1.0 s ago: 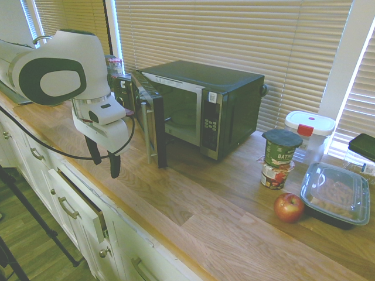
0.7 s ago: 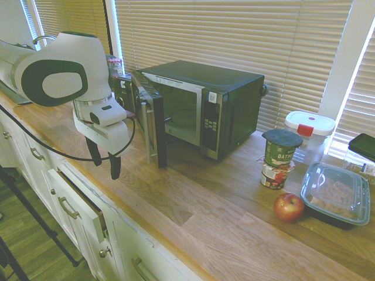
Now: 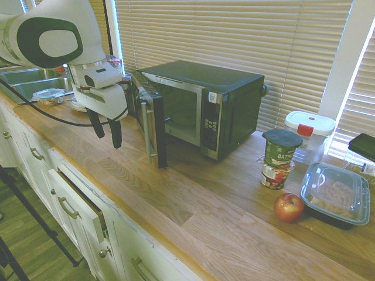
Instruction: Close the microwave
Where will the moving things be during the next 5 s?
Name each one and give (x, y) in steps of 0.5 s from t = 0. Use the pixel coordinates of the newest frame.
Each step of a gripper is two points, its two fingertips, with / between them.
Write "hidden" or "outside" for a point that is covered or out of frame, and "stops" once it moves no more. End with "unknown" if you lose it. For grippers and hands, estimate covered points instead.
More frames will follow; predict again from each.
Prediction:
black microwave door: (149, 117) (149, 117) (149, 117) (151, 116) (158, 115) (163, 113) (166, 110) stops
gripper: (118, 145)/(103, 136) (116, 129)/(102, 122) (128, 114)/(115, 107) (147, 112)/(134, 106) (159, 112)/(146, 105) (172, 104)/(160, 98) (178, 98)/(164, 92) (181, 108)/(167, 102) (167, 125)/(152, 118) (154, 149)/(138, 140) (146, 175)/(129, 163)

